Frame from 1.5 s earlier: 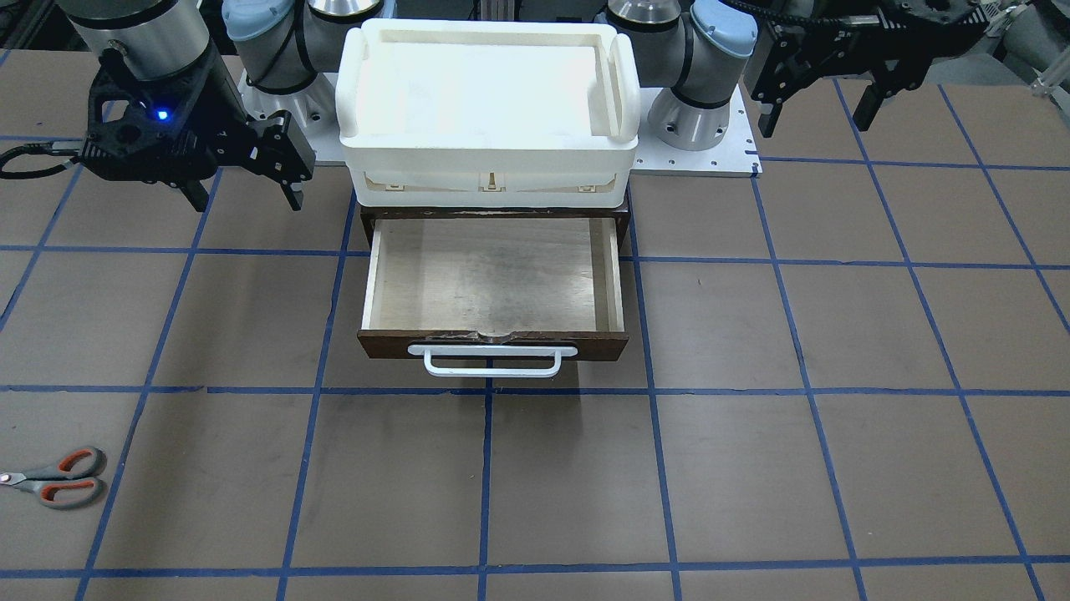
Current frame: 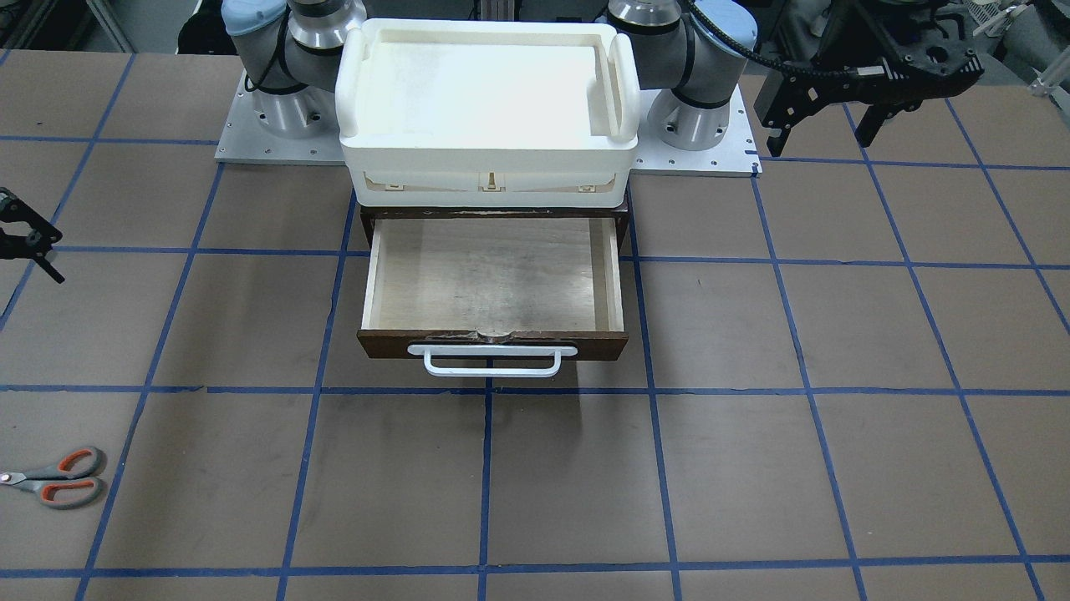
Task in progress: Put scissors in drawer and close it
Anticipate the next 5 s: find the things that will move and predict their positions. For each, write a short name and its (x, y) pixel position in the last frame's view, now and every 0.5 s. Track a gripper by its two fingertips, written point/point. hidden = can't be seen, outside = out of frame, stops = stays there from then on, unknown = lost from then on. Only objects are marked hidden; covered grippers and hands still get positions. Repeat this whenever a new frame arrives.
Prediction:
scissors with orange and grey handles: (33, 479) (33, 479) (33, 479) (33, 479) (33, 479) (33, 479) (33, 479) (33, 479) (32, 479) (43, 465) (104, 408)
robot's left gripper: (861, 137)/(778, 148) (860, 149)/(777, 160) (846, 173)/(766, 182) (793, 199)/(711, 204) (773, 210)/(692, 209) (774, 191)/(692, 189) (776, 189)/(694, 185) (780, 185)/(697, 181) (780, 183)/(697, 180) (782, 178)/(699, 174) (782, 173)/(699, 170)
robot's right gripper: (58, 281)/outside (10, 333)/outside (30, 376)/outside (39, 403)/outside (32, 428)/outside (31, 445)/outside (38, 449)/(5, 509) (40, 455)/(13, 506) (32, 468)/(19, 492) (20, 453)/(9, 474) (54, 390)/(44, 413)

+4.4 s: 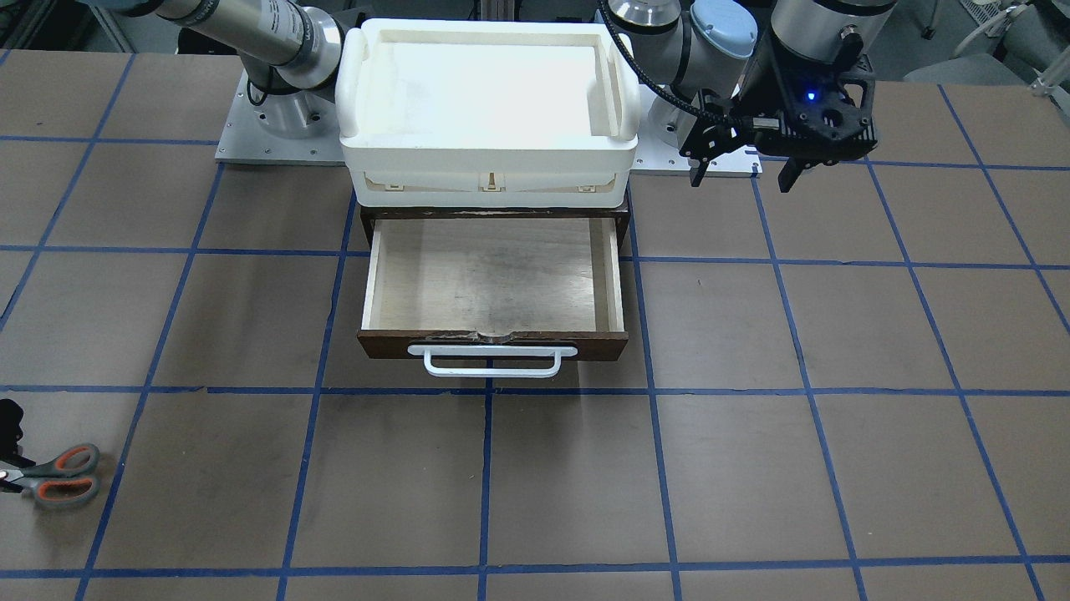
scissors with orange and grey handles: (30, 477) (91, 420) (152, 363) (238, 326) (348, 308) (457, 289) (488, 292) (497, 300) (505, 307) stops
robot's left gripper: (781, 179)/(699, 175) (782, 174)/(699, 171) (783, 171)/(700, 168) (783, 171)/(700, 168) (786, 171)/(702, 168) (809, 167)/(722, 168) (813, 164)/(726, 167) (815, 162)/(727, 164) stops
robot's right gripper: (21, 460)/(10, 481) (38, 406)/(29, 429) (148, 335)/(141, 358) (304, 299)/(300, 320) (412, 276)/(411, 296) (482, 280)/(482, 299) (498, 283)/(499, 301) (496, 282)/(495, 300) (498, 268)/(494, 310) (490, 247)/(462, 305) (440, 261)/(367, 295)

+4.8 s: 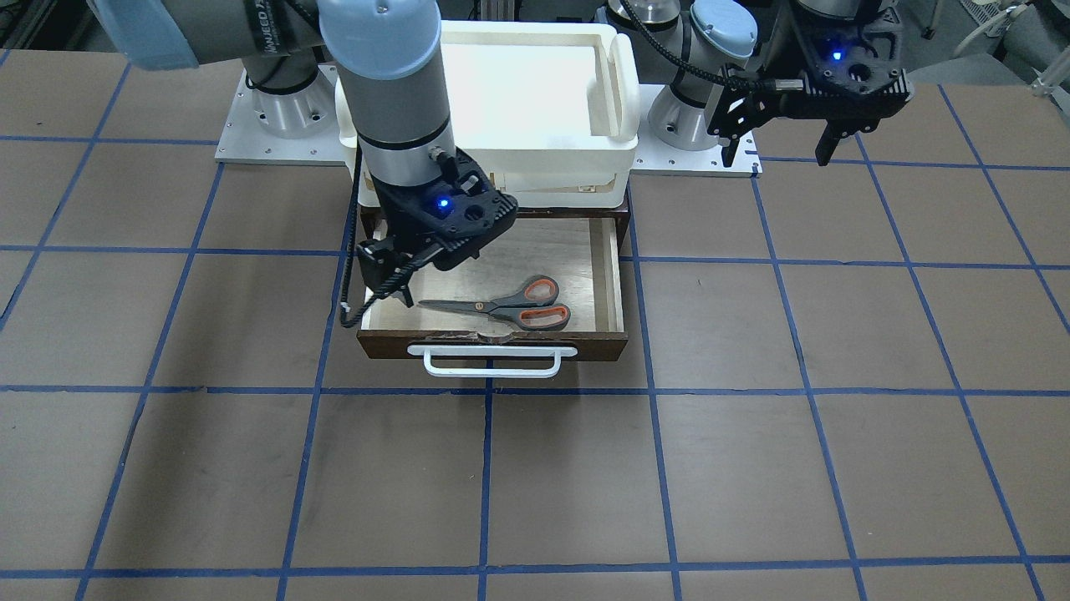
robot's left gripper: (819, 157)/(731, 159) (819, 155)/(731, 158) (819, 155)/(731, 158) (821, 155)/(733, 158) (824, 154)/(736, 157) (822, 177)/(734, 182) (773, 286)/(687, 298) (653, 375)/(573, 386) (578, 421)/(501, 429) (550, 424)/(479, 427) (534, 412)/(465, 412)
robot's right gripper: (471, 254)/(412, 298) (364, 262)/(276, 279) (324, 244)/(232, 247) (321, 235)/(232, 233) (317, 235)/(230, 238) (307, 235)/(220, 235) (304, 234)/(217, 231) (304, 233)/(217, 229) (302, 234)/(215, 228) stops

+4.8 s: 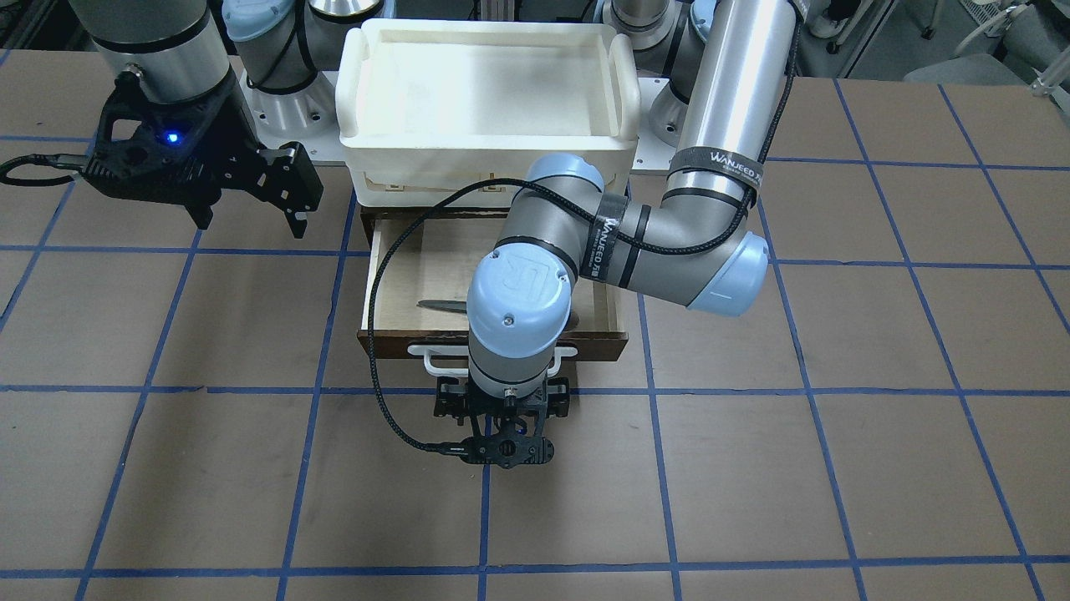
scissors with orange and grey handles: (505, 307) (505, 307) (505, 297) (505, 284) (505, 276) (505, 269) hidden hidden hidden hidden hidden
wooden drawer with white handle: (493, 289) (493, 289) (495, 280) (498, 267) (497, 260) (497, 253) (497, 230) (497, 208) (496, 193) (496, 198) (495, 202)
robot's left gripper: (538, 413)/(469, 414) (534, 414)/(467, 415) (539, 396)/(474, 400) (517, 348)/(451, 353) (514, 345)/(446, 349) (522, 370)/(454, 370) (530, 312)/(466, 312) (534, 258)/(473, 257) (534, 263)/(471, 260) (555, 282)/(481, 274) (666, 181)/(583, 174)

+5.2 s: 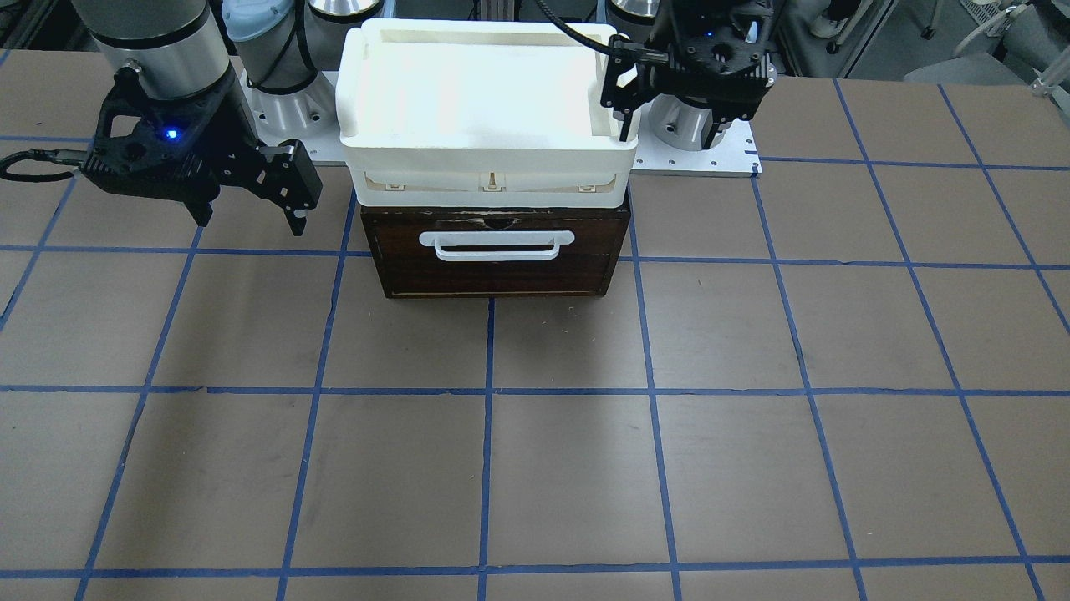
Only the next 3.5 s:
robot's left gripper: (704, 140)/(628, 134) (756, 143)/(681, 141) (774, 179)/(690, 179) (769, 192)/(684, 191) (769, 178)/(684, 176) (765, 174)/(681, 172) (769, 168)/(685, 167) (769, 160)/(685, 159)

